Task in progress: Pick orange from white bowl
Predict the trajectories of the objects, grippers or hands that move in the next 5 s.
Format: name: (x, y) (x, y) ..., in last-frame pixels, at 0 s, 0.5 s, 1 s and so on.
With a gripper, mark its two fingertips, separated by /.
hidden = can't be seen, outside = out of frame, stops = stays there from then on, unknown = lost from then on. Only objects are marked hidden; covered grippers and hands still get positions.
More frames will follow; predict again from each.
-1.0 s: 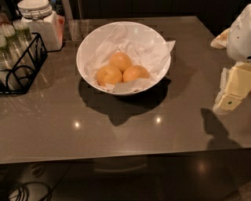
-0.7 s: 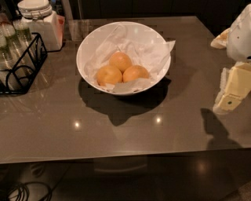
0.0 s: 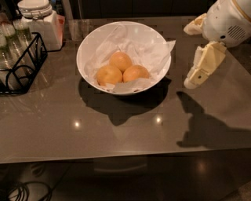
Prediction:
robot gripper: (187, 86)/(185, 30) (170, 66)/(169, 16) (160, 65)/(165, 19) (141, 75)/(154, 34) (133, 79)/(147, 45) (134, 69)/(139, 55) (135, 65)/(139, 55) (133, 70)/(140, 55) (127, 82)/(137, 64) (127, 83)/(136, 65) (126, 85)/(135, 66)

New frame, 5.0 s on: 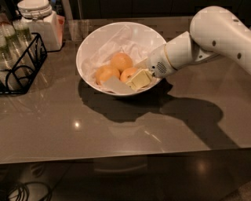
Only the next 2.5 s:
orange: (132, 78) (133, 78) (133, 78) (137, 75) (146, 67) (161, 64)
robot gripper: (126, 85)/(135, 66) (127, 86)/(135, 67) (125, 85)/(135, 68) (128, 84)/(138, 66) (136, 79)/(146, 57) (150, 77)/(161, 51)

